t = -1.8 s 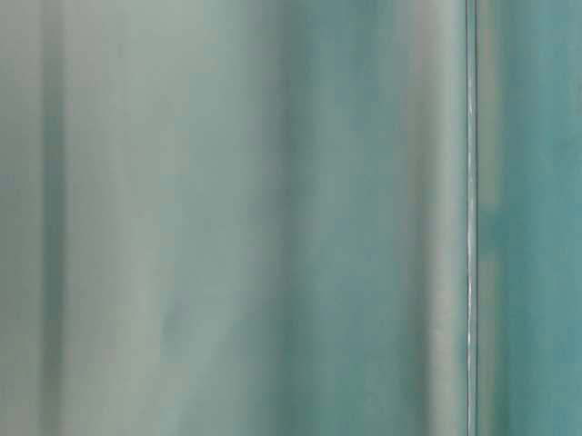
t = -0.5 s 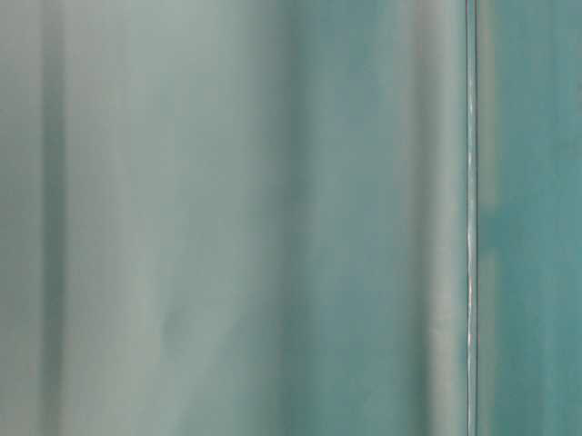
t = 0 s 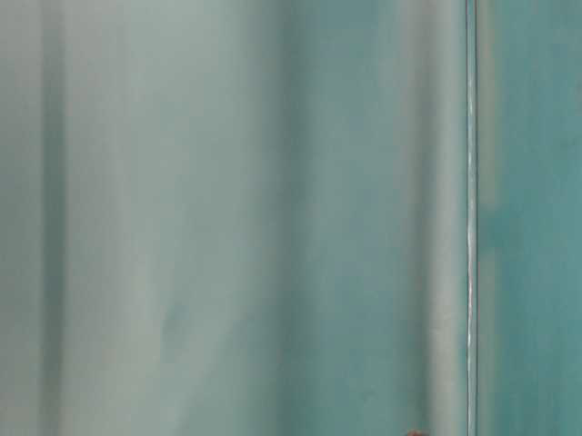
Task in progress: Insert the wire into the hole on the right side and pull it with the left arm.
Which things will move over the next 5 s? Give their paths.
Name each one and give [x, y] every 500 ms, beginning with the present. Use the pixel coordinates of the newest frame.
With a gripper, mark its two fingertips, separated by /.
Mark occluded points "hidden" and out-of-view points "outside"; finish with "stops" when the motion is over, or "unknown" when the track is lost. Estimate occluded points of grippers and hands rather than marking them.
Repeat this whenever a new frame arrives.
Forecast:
thin white wire: hidden hidden hidden hidden hidden hidden hidden hidden [527, 116] [536, 103] hidden
left gripper: outside [459, 420]/[467, 425] [459, 420]/[467, 425] [460, 420]/[467, 425] [461, 420]/[468, 426] [461, 420]/[468, 426] [460, 420]/[467, 425] [460, 419]/[467, 425] [458, 414]/[467, 421] [510, 388]/[548, 430] outside
right gripper: outside [556, 39]/[580, 5] outside outside outside outside outside outside [515, 70]/[526, 59] [526, 41]/[539, 28] outside

